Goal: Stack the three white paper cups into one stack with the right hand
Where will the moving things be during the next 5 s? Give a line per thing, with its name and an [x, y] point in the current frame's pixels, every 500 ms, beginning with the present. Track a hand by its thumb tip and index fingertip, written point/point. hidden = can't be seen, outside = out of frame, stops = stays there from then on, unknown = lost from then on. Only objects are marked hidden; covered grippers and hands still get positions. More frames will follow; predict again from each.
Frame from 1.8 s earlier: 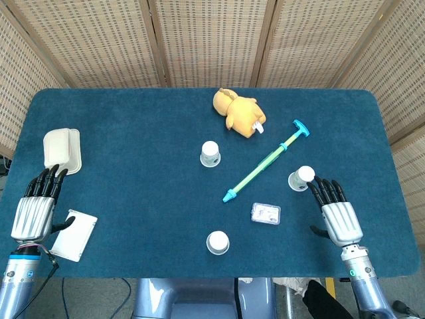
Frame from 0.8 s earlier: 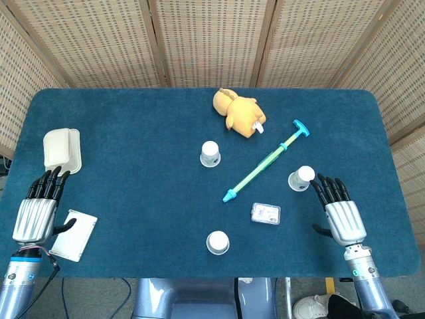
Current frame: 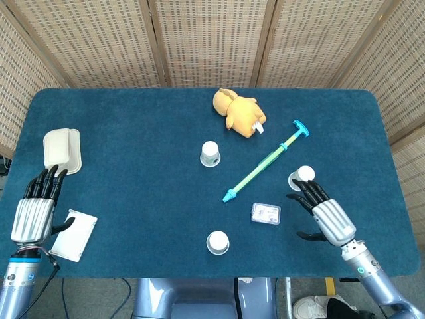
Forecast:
white paper cup: [218, 243] [218, 243] [218, 243] [218, 243] [218, 243] [219, 243] [222, 234] [221, 204] [214, 175] [209, 155] [209, 148]
right robot hand: [297, 233]/[287, 195] [271, 247]/[256, 219] [251, 252]/[235, 225] [240, 252]/[224, 225] [231, 253]/[215, 227] [226, 253]/[213, 231] [229, 244]/[219, 224] [228, 215]/[219, 194] [218, 185]/[211, 164] [210, 167]/[206, 145] [209, 158]/[205, 137]

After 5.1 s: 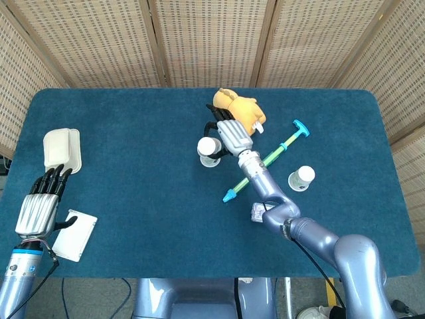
white paper cup: [301, 179] [301, 179] [301, 179] [301, 179] [301, 179] [301, 179] [299, 177] [284, 168] [249, 155] [216, 152] [216, 146]
left robot hand: [77, 216]/[72, 169] [81, 220]/[79, 173] [80, 221]/[78, 173] [79, 220]/[76, 172] [85, 225]/[84, 177] [85, 225]/[85, 178] [86, 226]/[87, 179] [87, 226]/[87, 179] [85, 226]/[85, 178] stops
right robot hand: [209, 156]/[205, 136] [216, 159]/[207, 132] [232, 156]/[221, 119] [273, 158]/[268, 132] [303, 182]/[299, 152] [303, 183]/[300, 158] [303, 183]/[301, 163] [287, 175]/[286, 155] [253, 164]/[249, 143] [221, 161]/[214, 141] [222, 154]/[215, 134]

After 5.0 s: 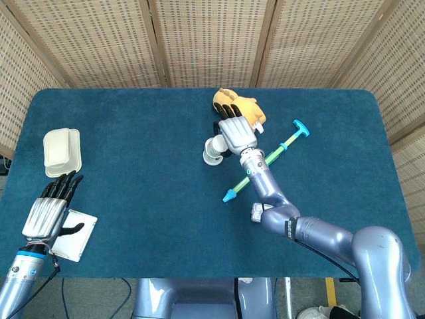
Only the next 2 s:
right robot hand: [222, 154]/[215, 134] [219, 153]/[213, 133] [225, 155]/[215, 123] [254, 172]/[244, 132] [292, 197]/[286, 153]

